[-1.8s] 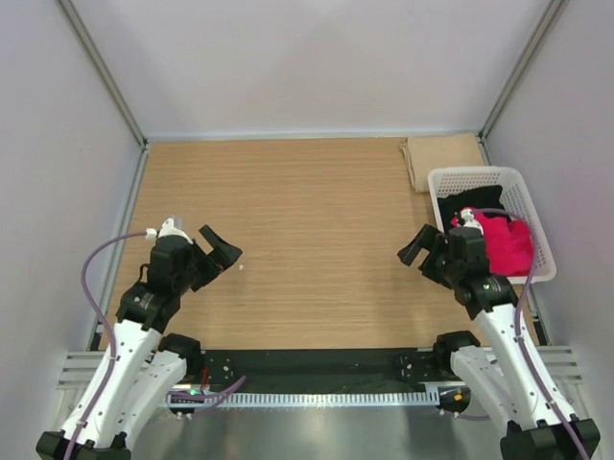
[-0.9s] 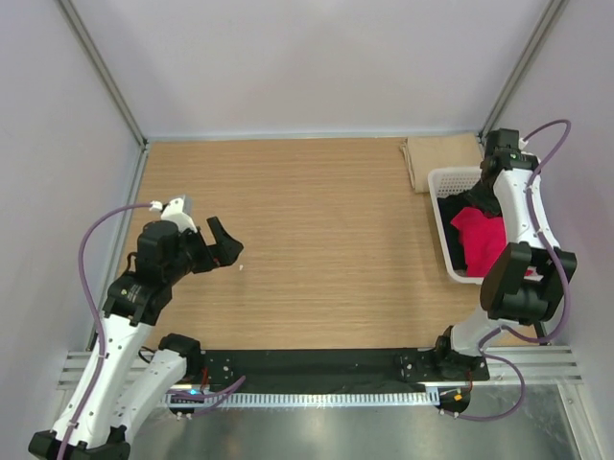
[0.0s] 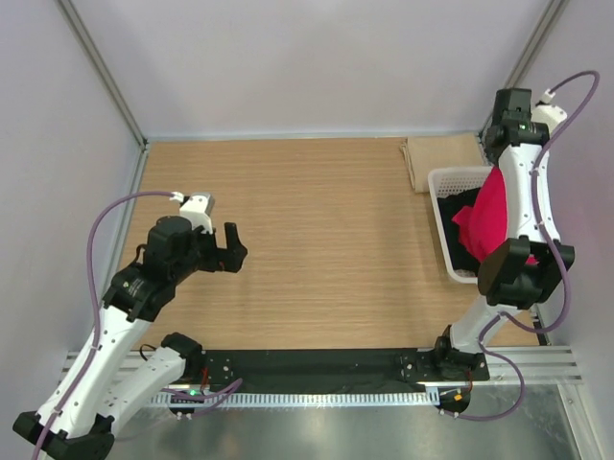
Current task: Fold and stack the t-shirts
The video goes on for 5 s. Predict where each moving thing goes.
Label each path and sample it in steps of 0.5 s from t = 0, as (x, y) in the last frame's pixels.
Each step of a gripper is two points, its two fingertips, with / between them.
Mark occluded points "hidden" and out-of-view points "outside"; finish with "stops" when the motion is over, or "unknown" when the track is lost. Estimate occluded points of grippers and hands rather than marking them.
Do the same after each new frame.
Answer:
red t-shirt: (495, 224) (338, 128) (241, 135) (217, 169) (217, 169) (217, 169) (220, 171) (253, 215) (250, 227) stops
robot's left gripper: (211, 245)/(246, 249) (199, 239)/(235, 240) (176, 244)/(213, 239) (198, 229)/(225, 223) (199, 191)/(219, 182) (205, 190)/(220, 182) (222, 188)/(222, 188) (251, 188)/(251, 188) (254, 206)/(254, 206) (267, 194)/(267, 194) (272, 185)/(272, 185)
robot's right gripper: (503, 165)/(503, 165) (348, 34)/(348, 34) (377, 98)/(397, 105) (353, 222)/(372, 224) (374, 247)/(395, 248) (380, 247)/(402, 248) (374, 244)/(395, 245) (362, 222)/(382, 227) (296, 295)/(316, 283) (266, 279)/(291, 263) (248, 262)/(268, 252)

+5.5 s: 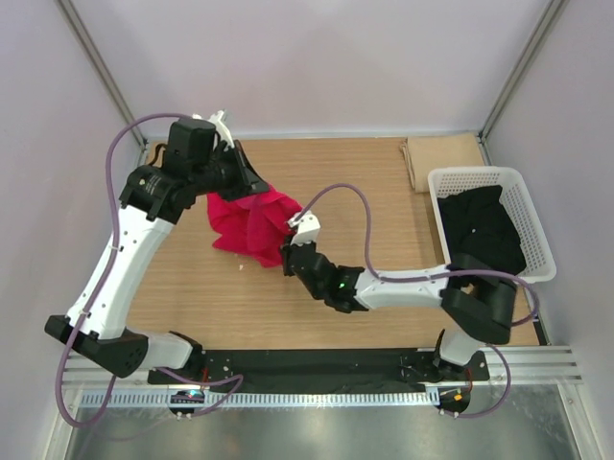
red t-shirt: (253, 223) (312, 213) (340, 215) (323, 231) (293, 244) (293, 244) (290, 243) (288, 241) (292, 233) stops
robot's left gripper: (268, 186)/(268, 186) (253, 168)/(253, 168) (291, 173)/(291, 173) (221, 225)/(221, 225) (175, 255)/(202, 238) (214, 263)/(234, 254) (224, 266)/(244, 259) (224, 260)/(243, 252) (234, 261)/(254, 257) (249, 257)/(268, 256) (243, 268)/(243, 268)
robot's right gripper: (282, 246)/(282, 246) (355, 171)/(356, 171) (435, 99)/(436, 99) (275, 124)/(279, 123) (300, 183)/(326, 175) (356, 272)/(377, 270) (367, 292)/(381, 293) (378, 274)/(383, 275) (387, 242)/(402, 243) (404, 262)/(419, 263) (403, 264)/(417, 265)

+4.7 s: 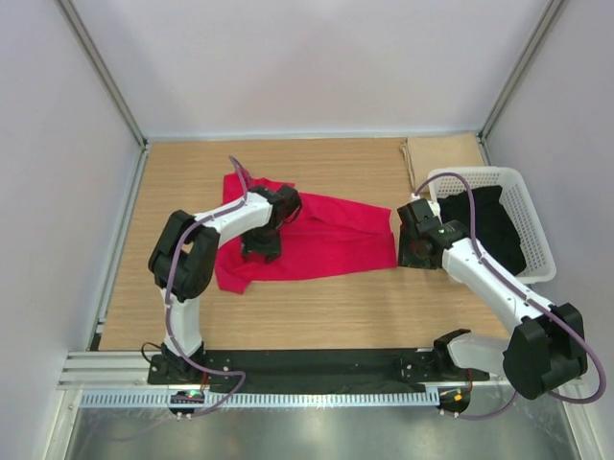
red t-shirt: (292, 233) (287, 235) (274, 241) (272, 241) (272, 241) (272, 241) (272, 241) (273, 241) (274, 241) (275, 240) (274, 232)
robot's left gripper: (246, 261)/(264, 261) (213, 263)/(213, 263) (179, 280)/(200, 267) (157, 290)/(163, 278) (155, 289)/(161, 280) (160, 300)/(167, 289) (160, 298)/(164, 291) (162, 290)/(162, 290) (174, 272)/(174, 272) (178, 266)/(178, 266) (178, 265)/(178, 265)
robot's right gripper: (405, 263)/(420, 265) (400, 266)/(415, 268) (396, 268)/(410, 269) (390, 270)/(403, 271) (381, 273)/(394, 275) (377, 276)/(390, 277) (377, 273)/(389, 274) (384, 265)/(396, 267) (385, 269)/(398, 275) (386, 262)/(398, 270) (389, 264)/(389, 264)

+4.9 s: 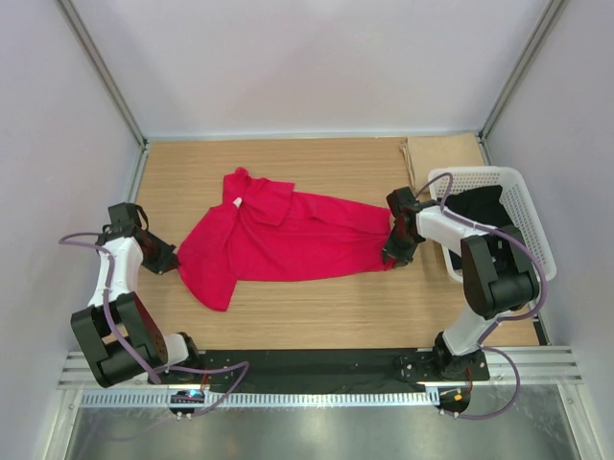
red t-shirt: (275, 240) (270, 208) (265, 175) (241, 146) (228, 157) (238, 163) (213, 112) (221, 162) (253, 223) (272, 210) (276, 193)
robot's left gripper: (178, 265)/(178, 264) (170, 246)/(170, 246) (132, 130)/(132, 130) (81, 30)/(81, 30) outside (64, 2)/(64, 2) outside outside (119, 61)/(119, 60) (196, 112)/(196, 112) (197, 108)/(197, 108)
robot's right gripper: (386, 263)/(392, 267) (388, 248)/(388, 248) (390, 153)/(390, 153) (394, 118)/(394, 118) (437, 78)/(437, 78) (408, 71)/(408, 71) (436, 67)/(436, 67) (459, 79)/(459, 79) (387, 124)/(387, 124) (377, 143)/(377, 143) (381, 136)/(381, 136)

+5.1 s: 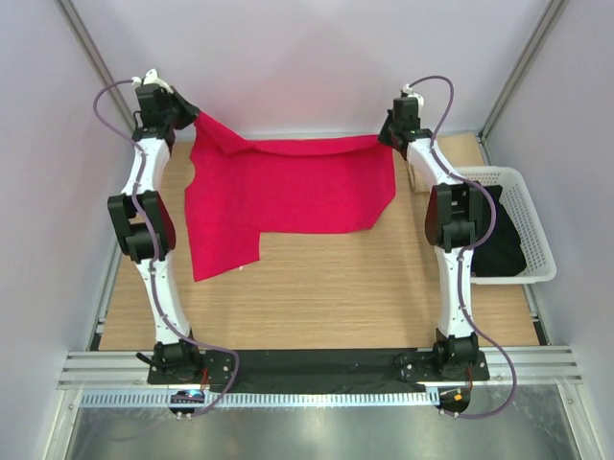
red t-shirt: (276, 194) (276, 196) (276, 196) (276, 196) (276, 196) (276, 196) (268, 209) (263, 220) (261, 224) (257, 224) (251, 223)
robot's left gripper: (197, 110)/(197, 110) (196, 139)/(196, 139) (185, 155)/(185, 155) (186, 166)/(192, 161) (180, 172)/(189, 164) (209, 224)/(219, 215) (199, 253)/(211, 242) (184, 270)/(199, 258) (194, 258)/(208, 247) (195, 259)/(209, 248) (196, 254)/(210, 243)
robot's right gripper: (381, 137)/(381, 137) (381, 142)/(381, 143) (382, 152)/(382, 152) (382, 156)/(383, 156) (383, 166)/(397, 170) (348, 195)/(363, 195) (338, 226)/(354, 224) (338, 240)/(357, 239) (358, 239)/(377, 247) (336, 213)/(351, 222) (340, 194)/(353, 204)

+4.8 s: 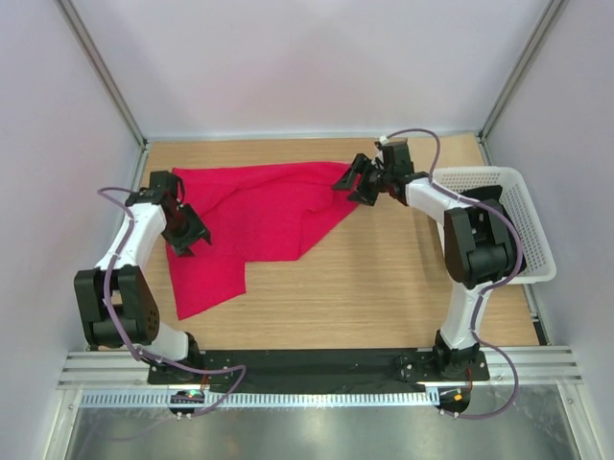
red t-shirt: (251, 223) (251, 223) (251, 223) (251, 223) (259, 227) (268, 231) (278, 238) stops
robot's left gripper: (195, 254)/(209, 243) (197, 256)/(211, 245) (198, 257)/(212, 247) (198, 258)/(212, 247) (197, 256)/(211, 246) (195, 257)/(210, 247) (191, 257)/(206, 247) (200, 239)/(208, 232) (200, 233)/(210, 225) (181, 195)/(186, 190) (200, 186)/(204, 181)
robot's right gripper: (333, 188)/(347, 198) (337, 202)/(344, 208) (324, 212)/(332, 217) (326, 211)/(326, 211) (356, 228)/(356, 228) (382, 275)/(382, 275) (398, 287)/(404, 288) (396, 214)/(399, 215) (390, 213)/(396, 216) stops

